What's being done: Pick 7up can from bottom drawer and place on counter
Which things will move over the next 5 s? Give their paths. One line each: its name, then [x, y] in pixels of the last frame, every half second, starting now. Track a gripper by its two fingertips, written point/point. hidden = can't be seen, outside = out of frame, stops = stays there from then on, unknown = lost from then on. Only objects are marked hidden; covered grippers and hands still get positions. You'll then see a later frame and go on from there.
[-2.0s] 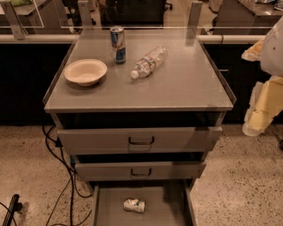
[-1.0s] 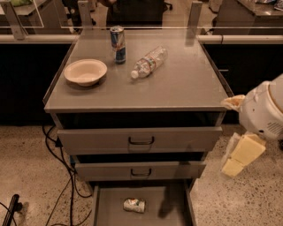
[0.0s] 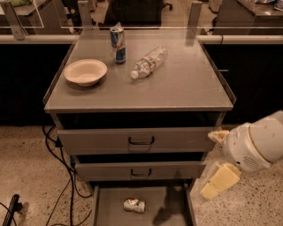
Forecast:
robot gripper: [209, 135]/[203, 197] [206, 155]/[191, 210] [200, 165]/[185, 219] [197, 171]/[182, 222] [193, 177]/[180, 224] [191, 183]/[178, 224] [182, 189]/[172, 224] [174, 192]/[164, 224] [162, 197]/[154, 224] [152, 201]/[144, 224] [148, 198]/[140, 224]

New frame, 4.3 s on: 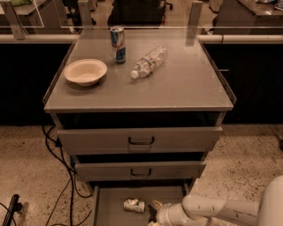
robot gripper: [153, 202]/[145, 224] [149, 199]/[141, 224] [146, 197]/[138, 224] [144, 195]/[135, 224] [143, 193]/[133, 224] [142, 190]/[130, 224] [142, 188]/[131, 224] [143, 187]/[132, 222] [140, 191]/[131, 216] [137, 195]/[132, 213] [137, 197]/[132, 213]

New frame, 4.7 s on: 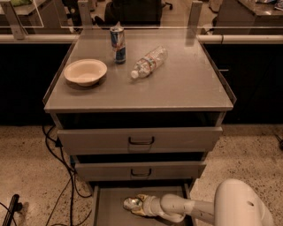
silver 7up can: [134, 204] [134, 206] [134, 208] [134, 211] [133, 214] [133, 217] [141, 213] [149, 210] [149, 210] [151, 200] [156, 188]
robot gripper: [137, 196]/[132, 212] [137, 198]/[132, 214] [137, 200]/[132, 216] [137, 202]/[132, 218] [136, 205]/[131, 222] [136, 207]/[132, 224] [143, 203]/[140, 223] [151, 199]/[148, 220] [151, 199]/[149, 220] [152, 189]/[150, 212] [157, 176]/[155, 200]

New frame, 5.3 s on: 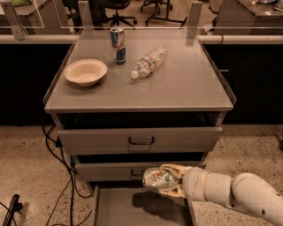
silver 7up can: [161, 178] [163, 166] [165, 153] [173, 123] [172, 104] [170, 85] [170, 83] [170, 79] [173, 80] stops
robot gripper: [161, 166]/[159, 191] [163, 153]/[161, 178] [165, 140]/[163, 166] [173, 110]/[171, 136] [172, 90]/[170, 116] [172, 72]/[169, 97] [171, 70]/[168, 94] [171, 66]/[169, 90] [174, 67]/[171, 90] [175, 68]/[173, 90] [176, 66]/[173, 92]

